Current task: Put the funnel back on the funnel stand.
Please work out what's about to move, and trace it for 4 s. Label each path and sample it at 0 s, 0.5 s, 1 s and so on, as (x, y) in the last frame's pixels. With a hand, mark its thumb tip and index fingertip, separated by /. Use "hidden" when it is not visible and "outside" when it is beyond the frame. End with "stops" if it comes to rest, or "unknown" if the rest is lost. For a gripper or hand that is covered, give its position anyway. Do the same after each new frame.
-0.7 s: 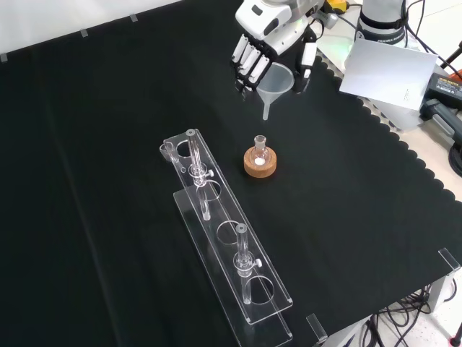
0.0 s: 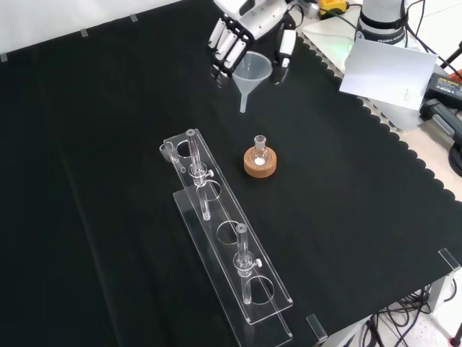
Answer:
translucent plastic funnel: (250, 74) (229, 77) (208, 80) (190, 90) (187, 103) (188, 116) (188, 128) (184, 138) (184, 138)
white robot hand: (276, 81)/(224, 82) (256, 84)/(203, 84) (236, 87)/(182, 87) (219, 97)/(163, 98) (215, 110)/(159, 114) (217, 122)/(162, 128) (219, 132)/(162, 141) (222, 133)/(155, 141) (232, 122)/(162, 125)

